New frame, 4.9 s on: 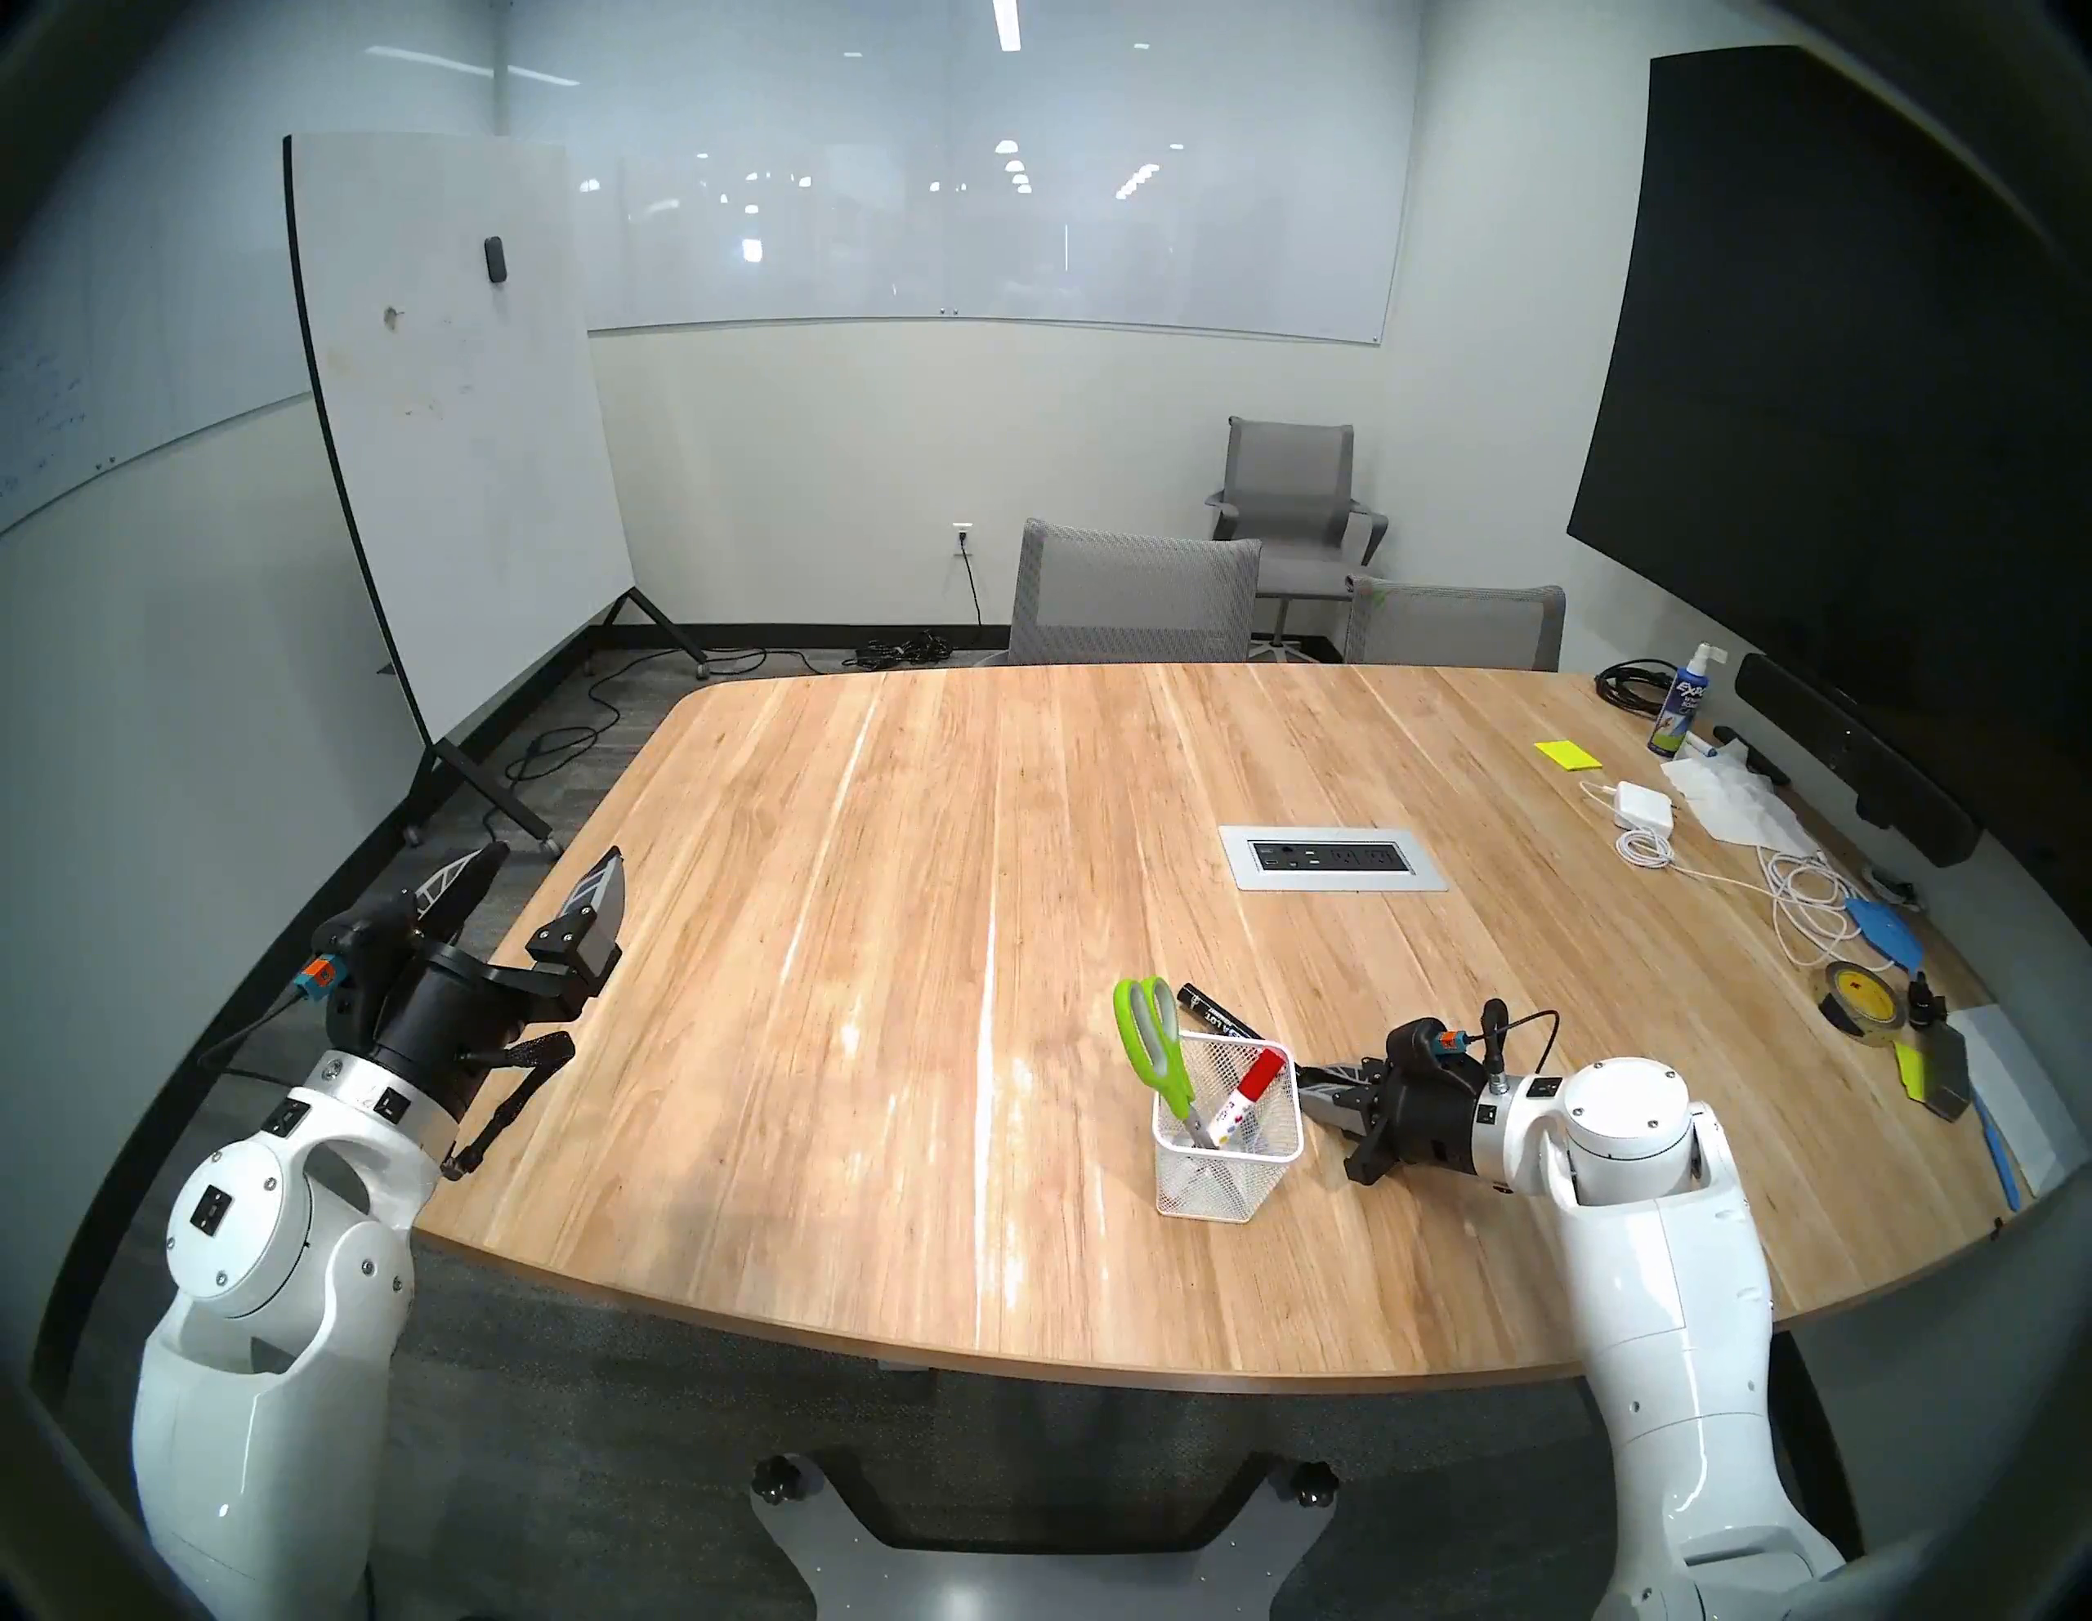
black marker: (1255, 1042) (1276, 1024) (1301, 1002) (1327, 978) (1352, 951) (1372, 918) (1392, 886) (1387, 876) (1381, 867) (1373, 863) (1362, 883)
robot's right gripper: (1315, 1054)/(1268, 1110) (1319, 1067)/(1312, 1073) (1357, 1043)/(1351, 1049) (1391, 1024)/(1386, 1031) (1432, 992)/(1428, 1001) (1456, 971)/(1451, 980) (1476, 928)/(1472, 939) (1474, 911)/(1471, 923) (1461, 898)/(1458, 911) (1464, 901)/(1461, 912) (1458, 928)/(1455, 940)

